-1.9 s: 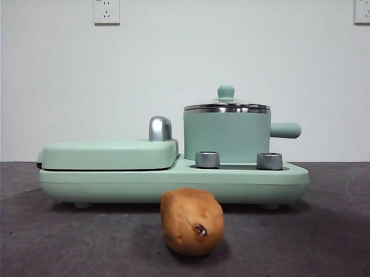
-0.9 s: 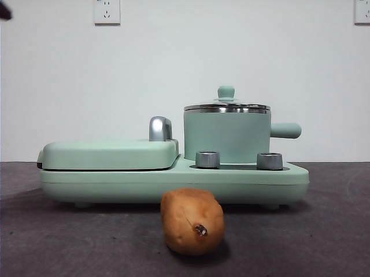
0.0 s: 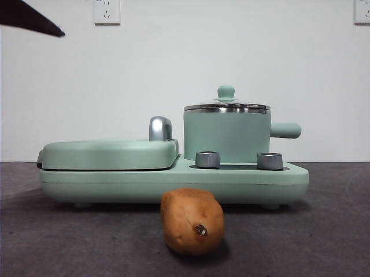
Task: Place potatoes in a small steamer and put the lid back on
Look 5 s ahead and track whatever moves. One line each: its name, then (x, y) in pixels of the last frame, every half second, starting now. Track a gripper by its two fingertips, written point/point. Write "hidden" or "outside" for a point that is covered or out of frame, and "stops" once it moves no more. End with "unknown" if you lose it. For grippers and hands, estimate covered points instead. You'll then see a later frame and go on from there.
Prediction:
glass lid with green knob: (227, 102) (227, 102) (227, 102) (227, 102) (227, 102) (227, 102) (227, 102) (227, 102) (227, 102) (229, 97) (226, 80)
left gripper: (65, 35)/(88, 0) (118, 38)/(148, 1) (179, 47)/(213, 17) (204, 73)/(238, 59) (207, 82)/(241, 72) (210, 92)/(244, 83) (213, 96)/(246, 89) (215, 98)/(244, 95) (221, 98)/(238, 96) (224, 90)/(238, 89) (220, 70)/(236, 69)

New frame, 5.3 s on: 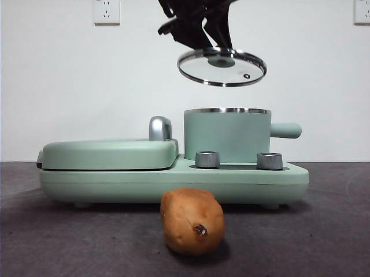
glass lid with green knob: (222, 66) (203, 27) (161, 2) hidden hidden hidden hidden hidden (186, 20) (218, 64) (226, 85)
brown potato: (192, 221) (192, 221) (192, 221) (192, 221) (190, 151) (219, 76) (232, 113) hidden hidden hidden hidden
left gripper: (215, 54)/(232, 53) (198, 15)/(213, 13) outside outside outside outside outside outside (179, 11)/(195, 7) (211, 52)/(228, 50) (220, 74)/(236, 72)
right gripper: outside (347, 40)/(367, 82) (187, 97)/(249, 134) (154, 215)/(228, 220) (167, 167)/(215, 151) (204, 83)/(236, 77) (216, 116)/(245, 115) (209, 112)/(250, 115) outside outside outside

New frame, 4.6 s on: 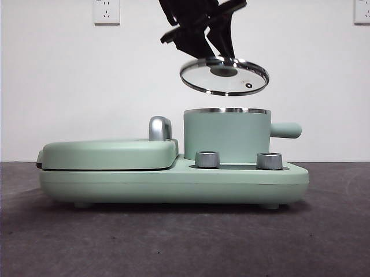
glass lid with green knob: (224, 76) (227, 87) (229, 98) (228, 102) stops
left gripper: (217, 63)/(234, 61) (220, 77)/(236, 75) (223, 91)/(238, 89) (220, 98)/(235, 96) (206, 90)/(233, 84) (197, 85)/(232, 76) outside outside outside outside outside

